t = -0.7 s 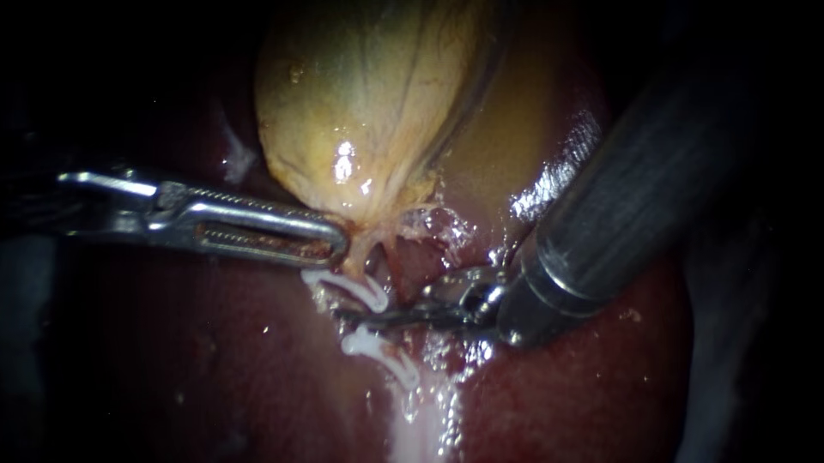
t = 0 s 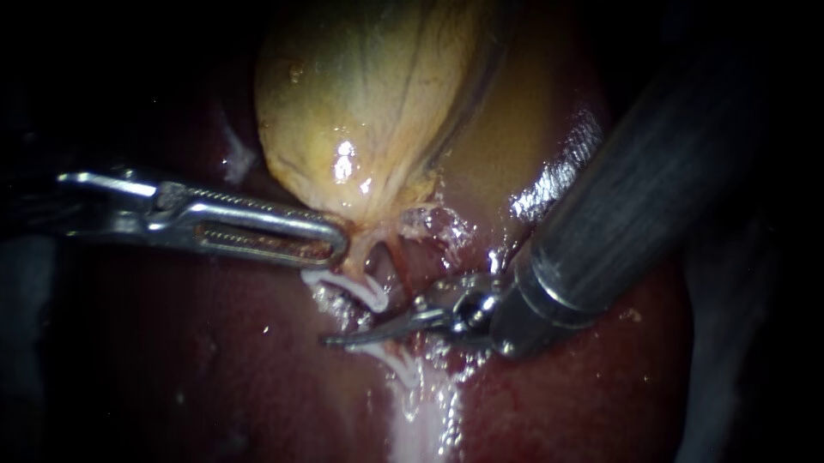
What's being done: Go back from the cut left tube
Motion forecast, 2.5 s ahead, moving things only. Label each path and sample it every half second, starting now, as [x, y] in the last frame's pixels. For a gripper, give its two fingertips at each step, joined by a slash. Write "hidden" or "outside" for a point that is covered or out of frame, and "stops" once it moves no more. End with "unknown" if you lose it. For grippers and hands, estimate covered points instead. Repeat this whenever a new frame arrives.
white surgical clip: [348, 288] [346, 286] [344, 284] [344, 283] [350, 284] [372, 289]
left gripper: [348, 239]/[345, 250] [345, 237]/[343, 247] [343, 234]/[341, 244] [343, 233]/[340, 243] [352, 235]/[349, 245] [384, 243]/[380, 253]
right gripper: [321, 338]/[323, 342] [375, 321]/[378, 356] [430, 303]/[434, 369] [472, 267]/[483, 347] [498, 229]/[520, 310] [498, 229]/[519, 309]

